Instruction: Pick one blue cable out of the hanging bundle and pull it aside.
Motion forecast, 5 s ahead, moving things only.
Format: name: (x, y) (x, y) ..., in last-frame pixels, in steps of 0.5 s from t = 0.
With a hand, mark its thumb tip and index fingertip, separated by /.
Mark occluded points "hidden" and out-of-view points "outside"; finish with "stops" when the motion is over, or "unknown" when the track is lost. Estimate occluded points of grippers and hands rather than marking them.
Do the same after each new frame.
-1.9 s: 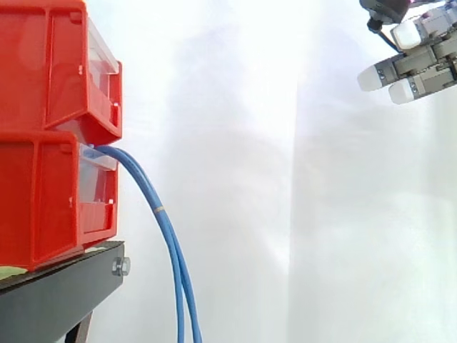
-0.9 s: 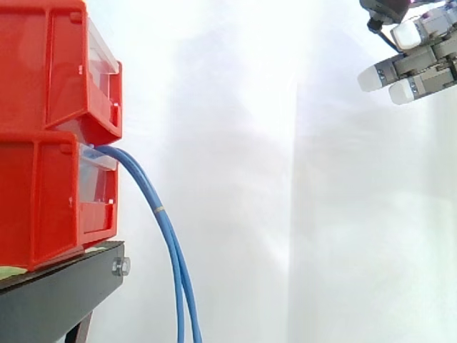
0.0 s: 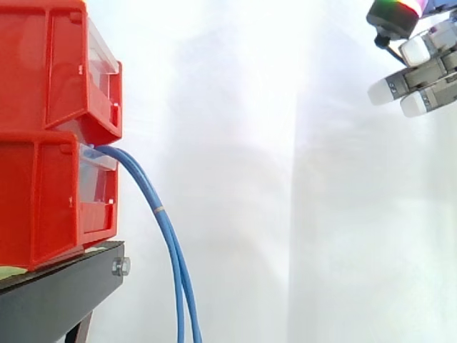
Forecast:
blue cable: (170, 227) (170, 227) (170, 227) (170, 227) (169, 227) (167, 226) (167, 224) (169, 224) (180, 222) (179, 225) (172, 224)
blue cable: (167, 228) (167, 228) (167, 228) (167, 228) (166, 228) (165, 227) (164, 226) (166, 225) (177, 223) (177, 226) (168, 225)
blue cable with yellow tape: (165, 229) (165, 229) (165, 229) (165, 229) (163, 229) (161, 228) (161, 227) (162, 227) (173, 223) (173, 227) (162, 227)
five-fingered robot hand: outside (395, 79)/(338, 159) (331, 144)/(266, 215) (274, 237)/(216, 299) (241, 246)/(171, 316) (212, 233)/(125, 314) (206, 207)/(129, 297) (186, 182)/(129, 256) (188, 172)/(140, 226) (193, 182)/(147, 232) (189, 183)/(146, 228)

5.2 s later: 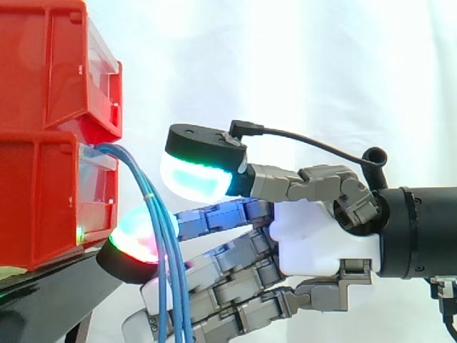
blue cable: (169, 224) (172, 223) (165, 227) (171, 219) (177, 215) (196, 214) (215, 201) (226, 194) (226, 193) (227, 192) (232, 190)
blue cable: (164, 225) (164, 224) (157, 227) (161, 221) (168, 215) (189, 216) (208, 202) (215, 198) (217, 195) (218, 193) (222, 192)
blue cable with yellow tape: (157, 227) (156, 226) (146, 229) (149, 228) (149, 229) (128, 234) (126, 235) stops
five-fingered robot hand: (188, 183)/(145, 226) (187, 185)/(145, 226) (191, 197)/(142, 251) (182, 195)/(139, 228) (181, 185)/(145, 215) (183, 179)/(158, 209) (196, 155)/(173, 184) (208, 155)/(191, 182) (216, 157)/(191, 174) (220, 155)/(194, 171) (225, 156)/(198, 170)

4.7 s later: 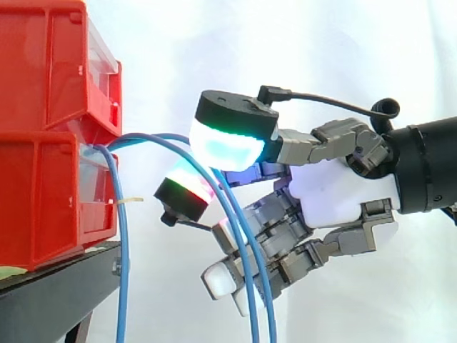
blue cable: (228, 191) (236, 189) (250, 182) (253, 177) (252, 174) (260, 168) (261, 169) (263, 170) (277, 161) (300, 145) (318, 133)
blue cable: (218, 193) (224, 191) (205, 203) (201, 206) (200, 205) (201, 204) (199, 206) (196, 209) (195, 212) (193, 215) (192, 218)
blue cable with yellow tape: (124, 235) (124, 235) (123, 235) (122, 235) (122, 235) (122, 235) (122, 235) (122, 235) (120, 235) (117, 236) (114, 236)
five-fingered robot hand: (221, 154)/(195, 171) (227, 156)/(201, 169) (241, 155)/(213, 163) (245, 152)/(219, 159) (244, 149)/(220, 159) (233, 108)/(220, 159) (235, 121)/(222, 161) (237, 135)/(224, 163) (267, 138)/(249, 161) (315, 134)/(290, 156) (354, 132)/(323, 152)

